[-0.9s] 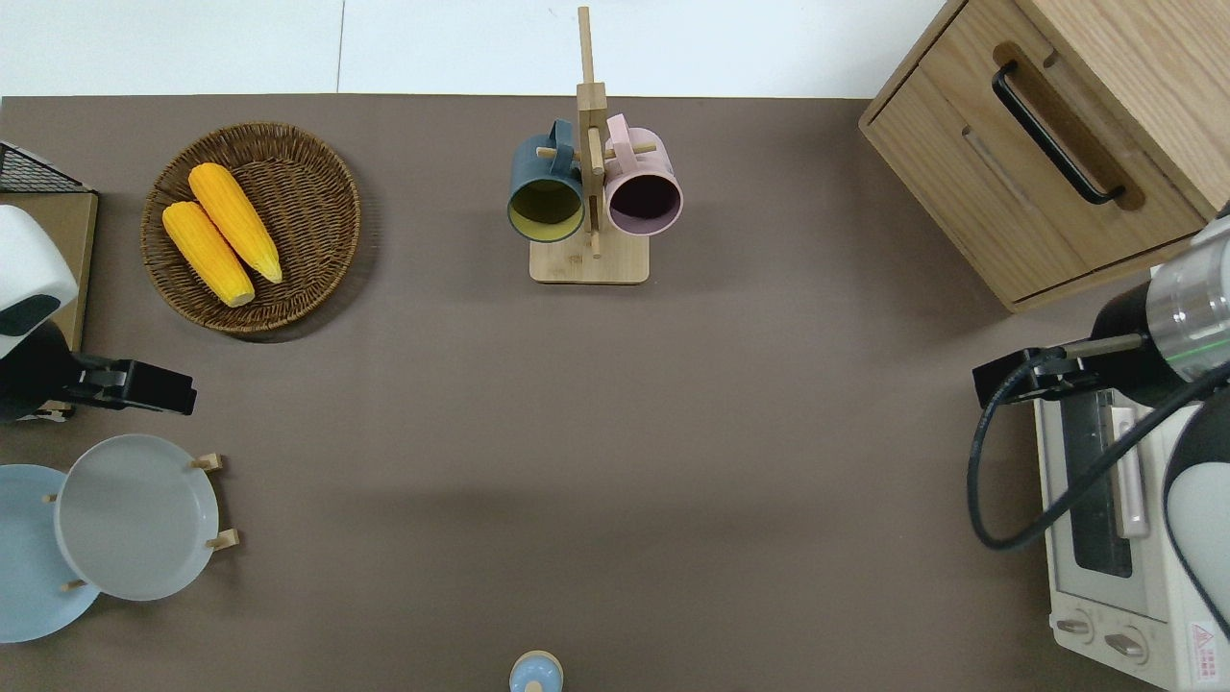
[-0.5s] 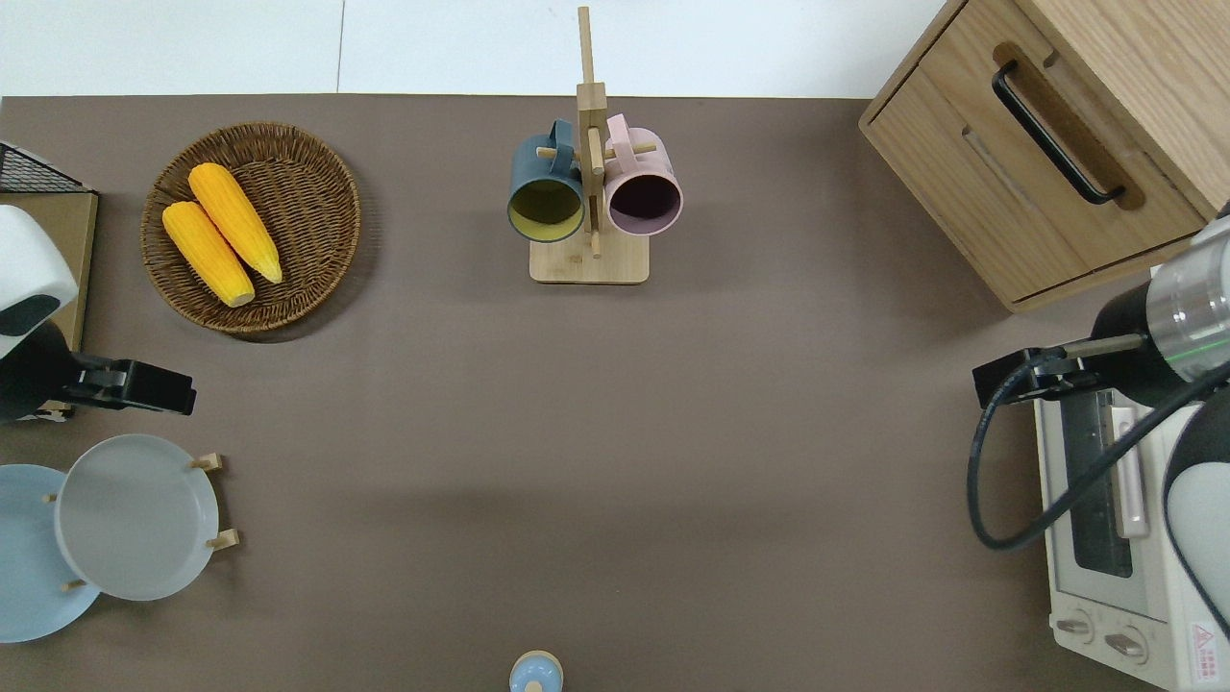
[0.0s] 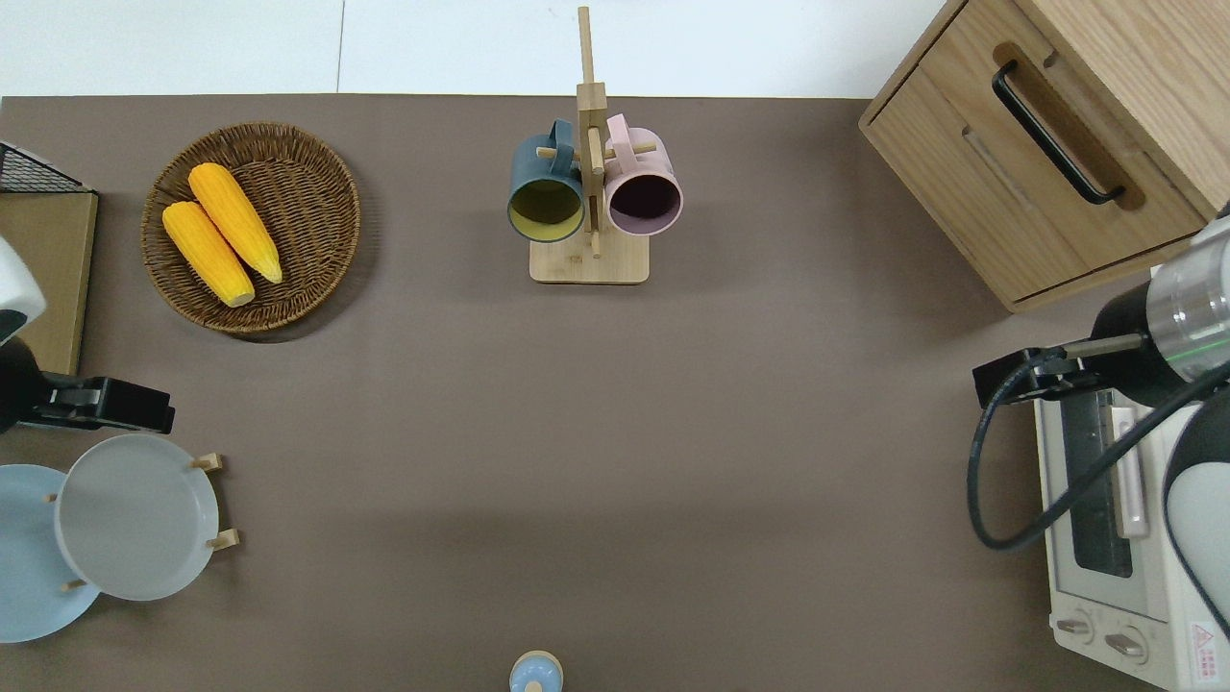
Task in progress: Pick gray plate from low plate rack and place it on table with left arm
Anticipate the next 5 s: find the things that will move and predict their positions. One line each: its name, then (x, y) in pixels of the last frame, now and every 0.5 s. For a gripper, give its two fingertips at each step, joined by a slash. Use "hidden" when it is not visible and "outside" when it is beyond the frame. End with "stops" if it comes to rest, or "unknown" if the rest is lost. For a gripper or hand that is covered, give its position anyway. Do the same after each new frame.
gray plate: (136, 517) (136, 517) (136, 517) (136, 517) (136, 517) (137, 517) (140, 517) (139, 517) (119, 524) (97, 528) (181, 517)
robot's left gripper: (167, 421)/(60, 417) (130, 453)/(18, 452) (88, 475)/outside (92, 479)/outside (107, 495)/(8, 508) (125, 514)/(32, 527) (107, 516)/(61, 523) (91, 516)/(78, 518) (72, 524)/(59, 527) (34, 531)/(19, 534) (116, 509)/(102, 511)

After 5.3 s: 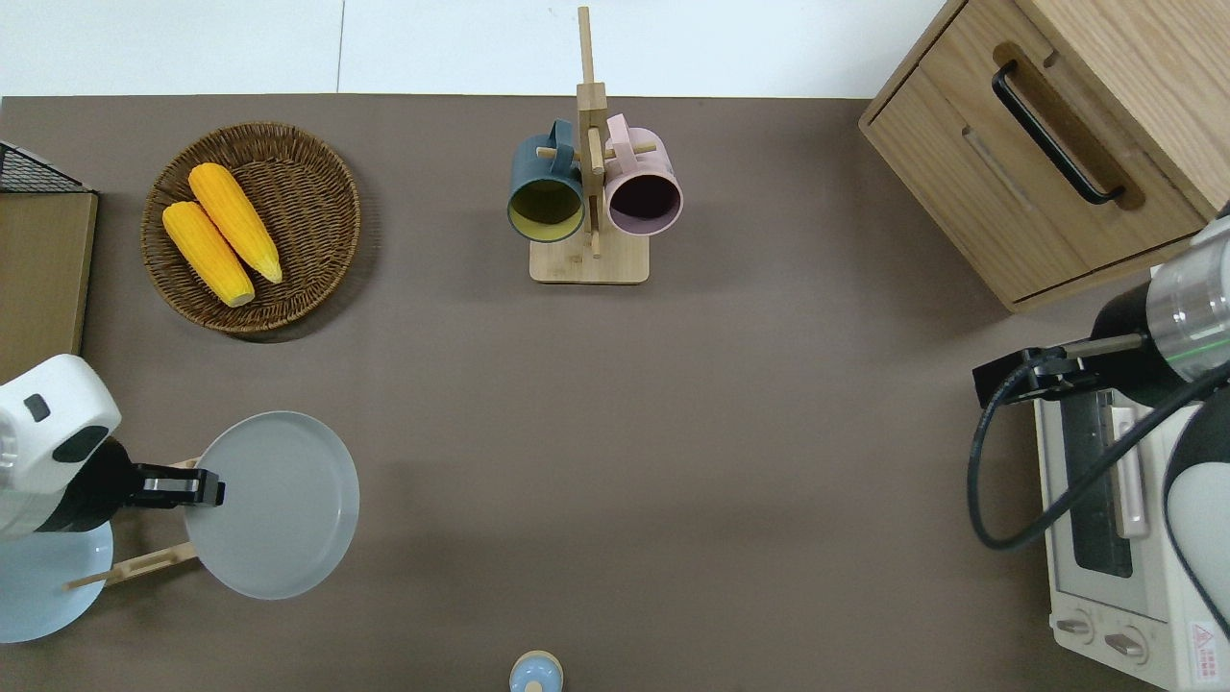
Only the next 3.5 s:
gray plate: (273, 506) (349, 502) (381, 505) (396, 506) (406, 504) stops
robot's left gripper: (222, 495)/(211, 495) (307, 492)/(297, 491) (343, 492)/(335, 491) (349, 497)/(341, 497) (351, 493)/(308, 492) (323, 485)/(265, 483) (257, 461)/(186, 451) (172, 445)/(85, 426)

